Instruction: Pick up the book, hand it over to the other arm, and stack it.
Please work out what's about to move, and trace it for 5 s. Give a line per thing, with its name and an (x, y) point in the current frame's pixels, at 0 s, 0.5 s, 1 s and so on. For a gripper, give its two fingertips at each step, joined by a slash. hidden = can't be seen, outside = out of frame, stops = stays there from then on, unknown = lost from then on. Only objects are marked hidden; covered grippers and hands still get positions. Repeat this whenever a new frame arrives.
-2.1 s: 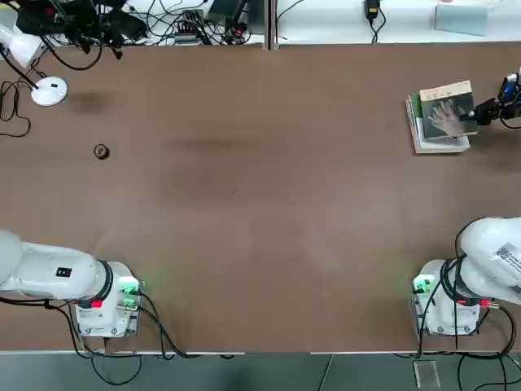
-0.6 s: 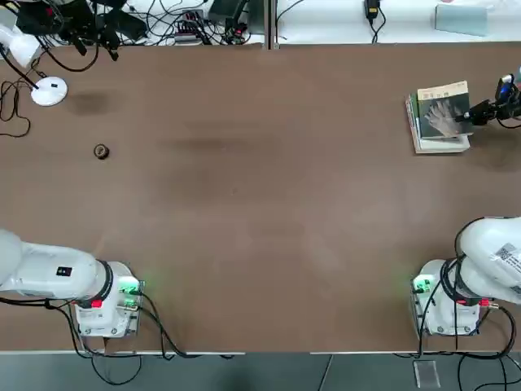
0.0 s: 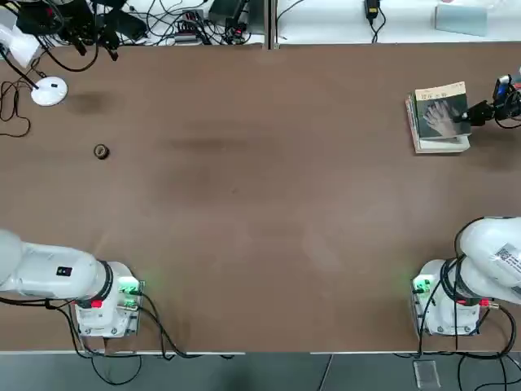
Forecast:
right gripper: (453, 119)/(455, 122) (453, 119)/(454, 122) (452, 120)/(453, 123) (453, 116)/(454, 124) (454, 117)/(455, 124) (451, 118)/(453, 123) (450, 118)/(453, 122) (451, 118)/(453, 121) (458, 115)/(460, 121) (467, 111)/(471, 121) (473, 102)/(477, 119)

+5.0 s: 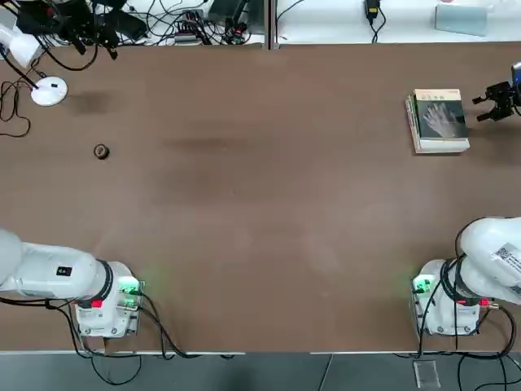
left gripper: (83, 55)/(115, 59) (79, 46)/(112, 50) (71, 37)/(103, 39) (60, 32)/(92, 34) (53, 32)/(86, 35) (49, 34)/(82, 37) stops
right gripper: (473, 102)/(477, 119) (470, 88)/(475, 107) (457, 72)/(469, 90) (443, 65)/(462, 77) (438, 60)/(462, 65) (433, 53)/(461, 55) (446, 45)/(477, 44) (466, 45)/(498, 39) (462, 47)/(496, 43) (464, 45)/(499, 41) (469, 43)/(505, 39)

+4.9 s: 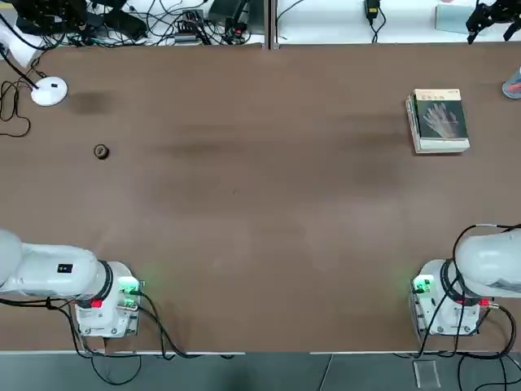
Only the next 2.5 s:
right gripper: (470, 44)/(506, 40) (466, 40)/(503, 37) (457, 29)/(497, 27) (466, 27)/(506, 24) stops

